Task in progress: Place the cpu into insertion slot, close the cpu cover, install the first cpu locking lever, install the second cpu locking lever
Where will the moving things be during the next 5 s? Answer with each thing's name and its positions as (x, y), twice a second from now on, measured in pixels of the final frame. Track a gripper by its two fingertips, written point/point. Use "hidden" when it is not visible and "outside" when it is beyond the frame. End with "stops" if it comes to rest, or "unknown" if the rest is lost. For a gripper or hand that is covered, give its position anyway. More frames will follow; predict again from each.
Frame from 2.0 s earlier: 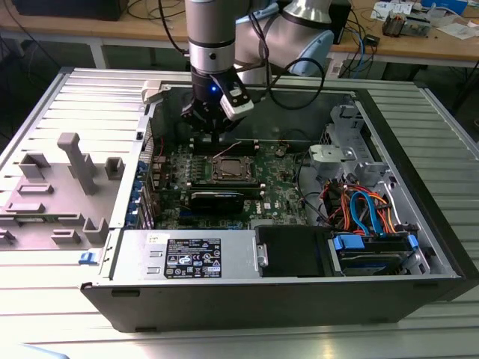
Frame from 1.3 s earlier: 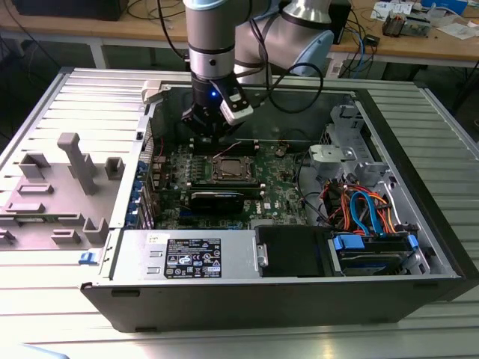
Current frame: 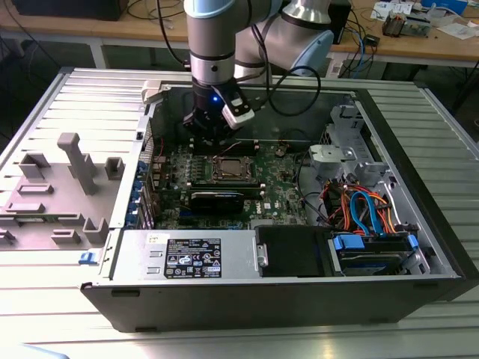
gripper: (216, 152)/(216, 152) (218, 153)/(217, 153) (220, 154)/(220, 154) (223, 155)/(223, 155) (226, 155)/(226, 155) (230, 156)/(230, 156) (233, 156)/(233, 156) (235, 156)/(235, 156) (239, 157)/(238, 157) stops

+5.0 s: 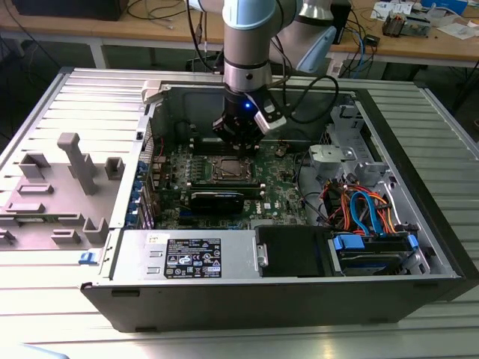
gripper: (242, 156)/(241, 156) (242, 152)/(242, 152) (242, 155)/(242, 155) (242, 159)/(242, 159) (243, 163)/(242, 163) (243, 168)/(243, 168) (243, 167)/(243, 167) stops

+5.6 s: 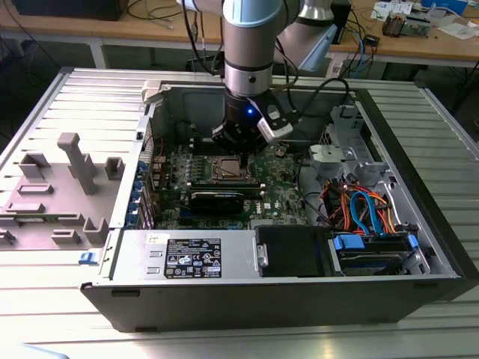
gripper: (243, 165)/(243, 165) (244, 170)/(244, 170) (244, 167)/(243, 167) (244, 163)/(244, 163) (244, 161)/(244, 161) (245, 166)/(245, 166) (243, 170)/(242, 170) (237, 171)/(237, 171) (231, 173)/(231, 173) (223, 177)/(222, 177) (221, 176)/(221, 176)

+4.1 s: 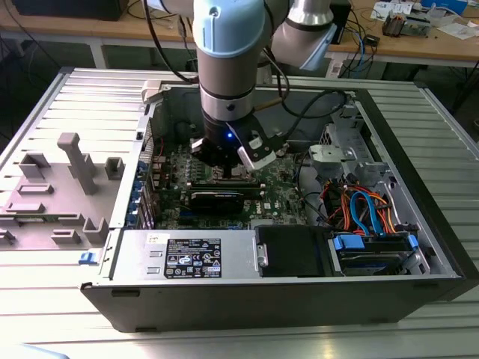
gripper: (228, 174)/(228, 174) (222, 177)/(222, 177) (220, 176)/(220, 176) (214, 178)/(214, 178) (214, 179)/(214, 179) (213, 180)/(213, 180) (212, 180)/(212, 180) (212, 181)/(212, 181) (212, 180)/(212, 180) (212, 177)/(212, 177) (222, 168)/(222, 168)

